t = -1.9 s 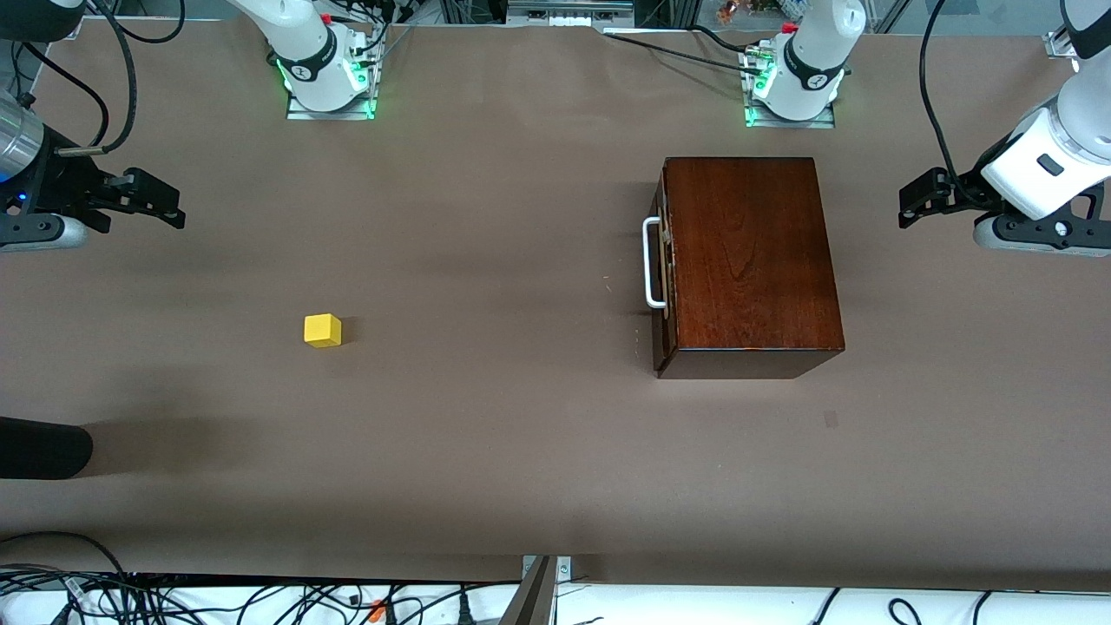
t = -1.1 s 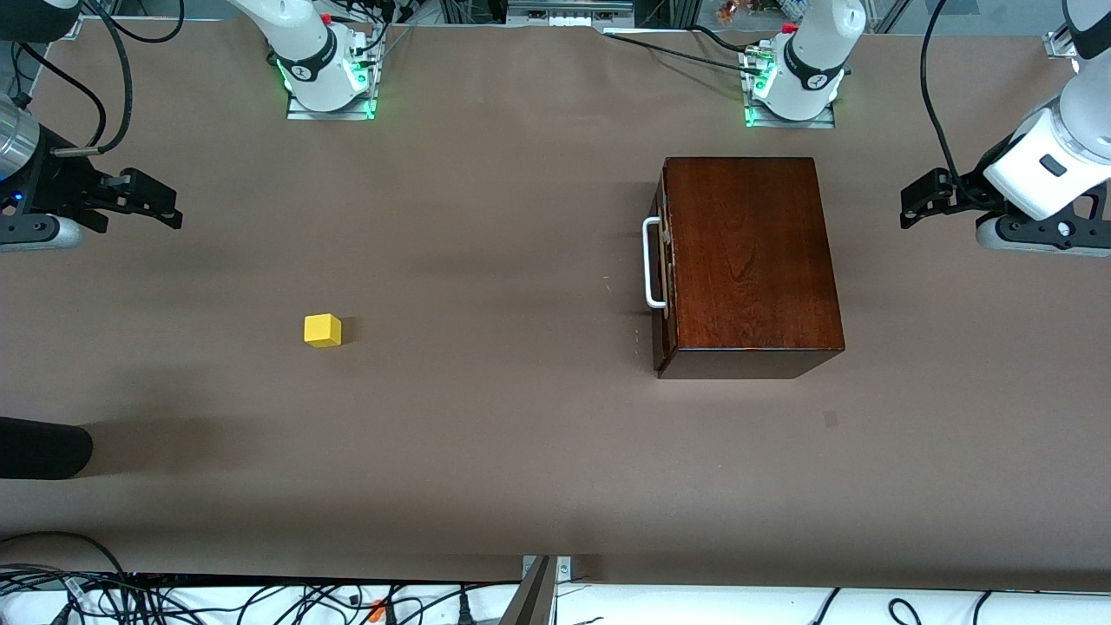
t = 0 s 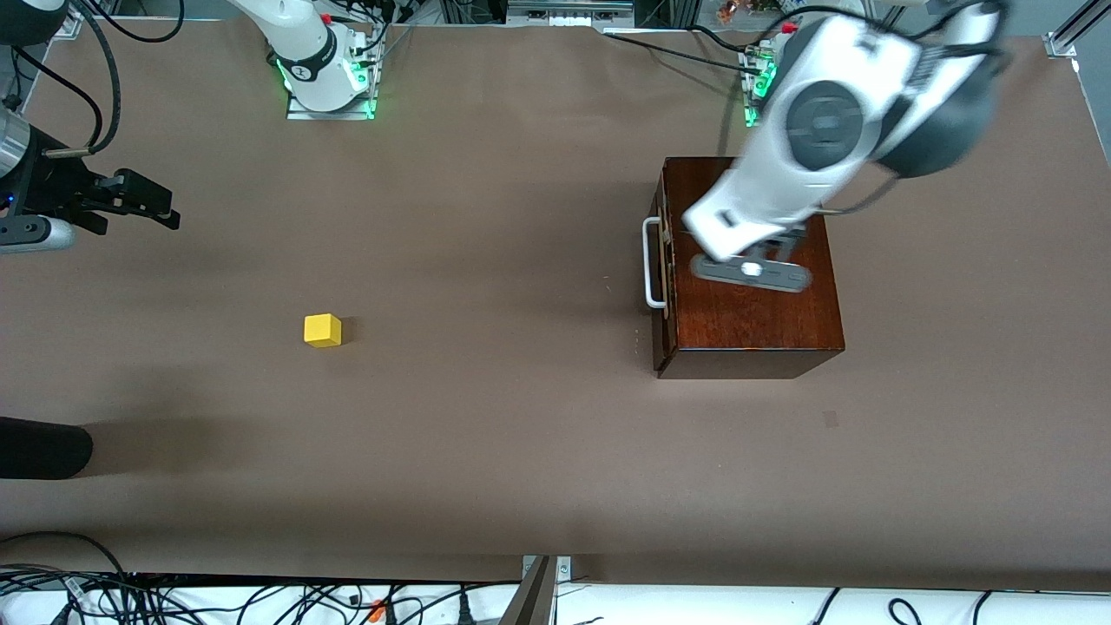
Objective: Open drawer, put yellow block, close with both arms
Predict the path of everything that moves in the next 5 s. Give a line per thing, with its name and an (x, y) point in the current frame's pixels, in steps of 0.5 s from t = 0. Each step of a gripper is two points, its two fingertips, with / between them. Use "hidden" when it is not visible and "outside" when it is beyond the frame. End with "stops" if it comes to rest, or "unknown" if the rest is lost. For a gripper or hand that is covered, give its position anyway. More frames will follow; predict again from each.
wooden drawer with white handle: (738, 262) (738, 262) (738, 262) (738, 262) (736, 262) (730, 262) (720, 262) (699, 262) (682, 262) stops
robot's left gripper: (699, 235)/(760, 244) (619, 242)/(673, 241) (596, 261)/(642, 254) (607, 275)/(652, 268) (605, 280)/(650, 272) (595, 281)/(641, 272) (586, 282)/(633, 272) (563, 280)/(610, 272) (543, 278)/(590, 271) (539, 271)/(587, 265) (545, 249)/(596, 245)

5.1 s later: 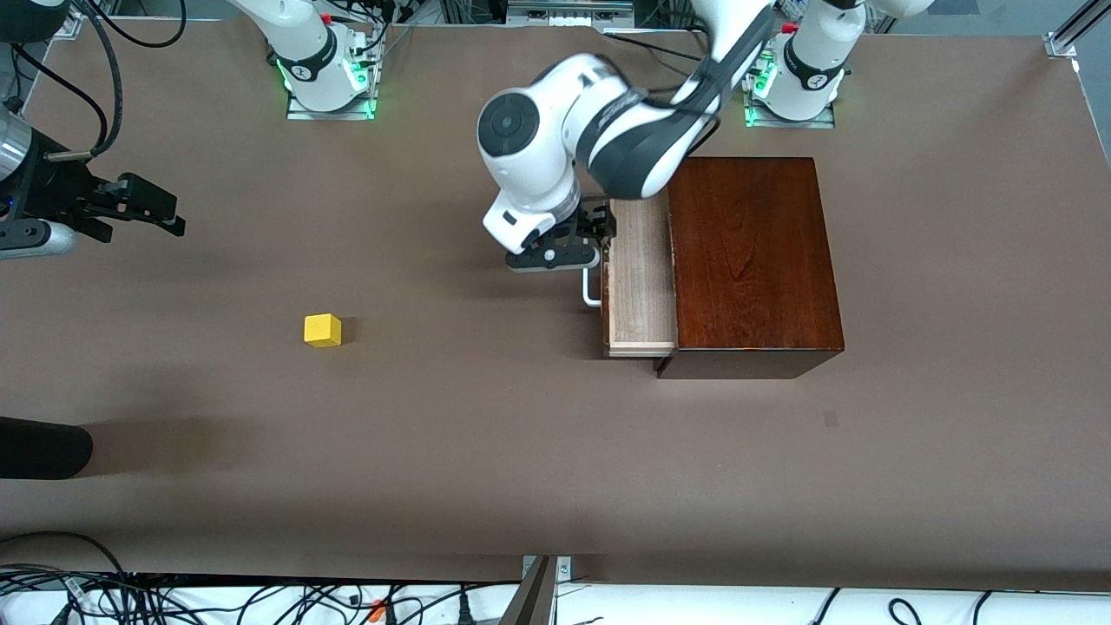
yellow block: (323, 330) (323, 330) (323, 330) (323, 330) (323, 330) (323, 330) (323, 330) (323, 330) (322, 332) (361, 330) (471, 297)
robot's left gripper: (547, 244)/(599, 240) (684, 258)/(752, 263) (827, 245)/(899, 256) (866, 233)/(936, 239) (868, 217)/(938, 222) stops
robot's right gripper: (112, 235)/(179, 229) (111, 234)/(178, 229) (108, 233)/(175, 228) (111, 233)/(177, 228) (167, 252)/(231, 243) (247, 312)/(299, 306) (276, 311)/(322, 306) (288, 318)/(332, 315) (306, 325)/(334, 323) (336, 330)/(363, 322) (445, 297)/(470, 277)

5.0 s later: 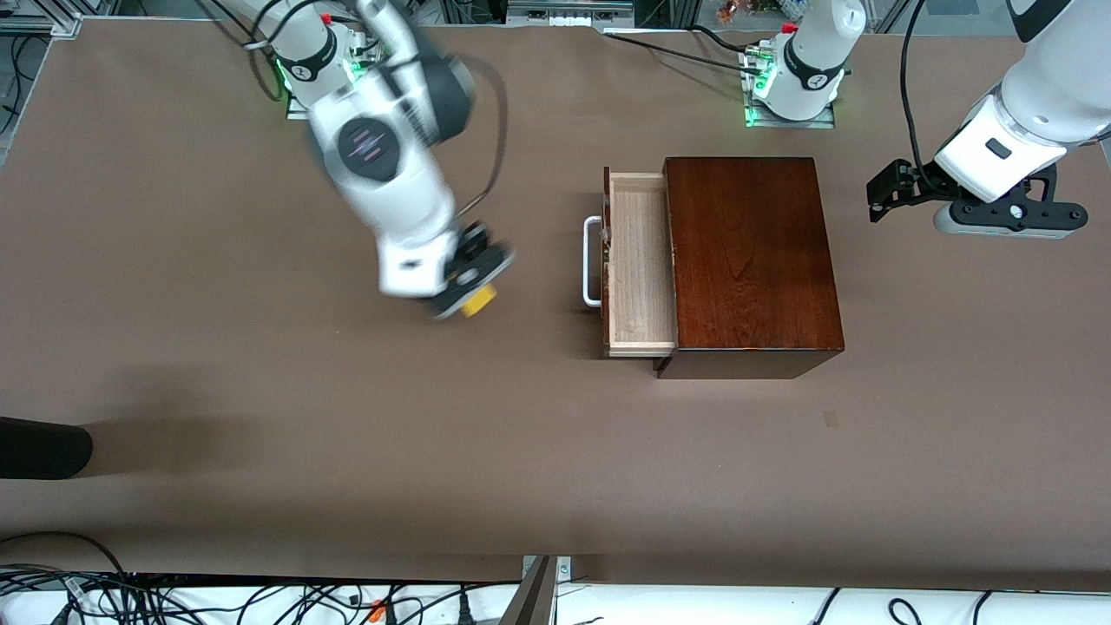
yellow block: (476, 295) (607, 228) (642, 217) (634, 233) (630, 238) stops
robot's left gripper: (874, 215)/(944, 219) (874, 215)/(944, 219) (874, 215)/(944, 219) (874, 215)/(944, 219) (874, 215)/(943, 219) (870, 214)/(939, 218) (869, 213)/(939, 218) (869, 213)/(939, 218) (814, 198)/(883, 210) (691, 200)/(748, 228) (578, 227)/(605, 275)
robot's right gripper: (449, 295)/(474, 274) (593, 236)/(608, 211) (629, 229)/(637, 205) (622, 243)/(627, 220) (620, 249)/(624, 226) (609, 263)/(619, 226) (537, 278)/(570, 231) (272, 284)/(339, 244) (157, 246)/(220, 230) (157, 227)/(219, 221) (141, 225)/(205, 220)

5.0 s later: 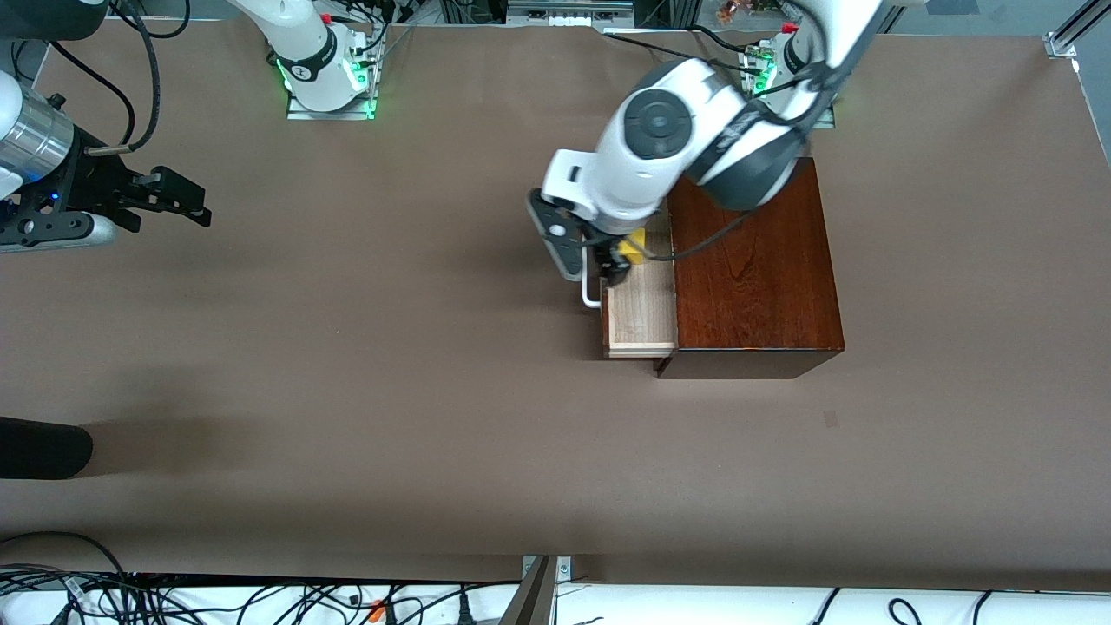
wooden drawer with white handle: (675, 262) (675, 262) (675, 262) (678, 262) (688, 262) (708, 262) (737, 262) stops
robot's left gripper: (575, 227)/(602, 275) (562, 246)/(563, 263) (563, 258)/(563, 259) (577, 261)/(577, 262) (588, 262)/(588, 263) (605, 262)/(605, 263) (640, 275)/(640, 276) (642, 280)/(642, 281) (688, 263)/(693, 281) (813, 263)/(853, 317) (890, 268)/(964, 287)
robot's right gripper: (141, 225)/(205, 220) (131, 222)/(196, 218) (130, 224)/(196, 221) (119, 226)/(184, 225) stops

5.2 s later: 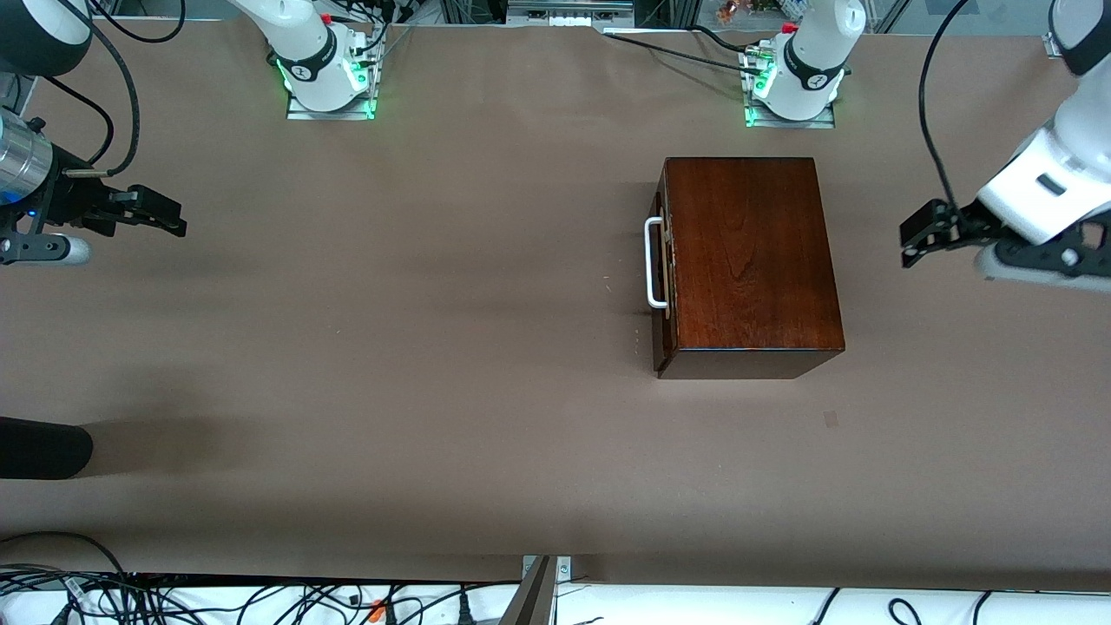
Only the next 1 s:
robot's left gripper: (908, 260)/(984, 270) (918, 237)/(991, 240) (916, 232)/(987, 234)

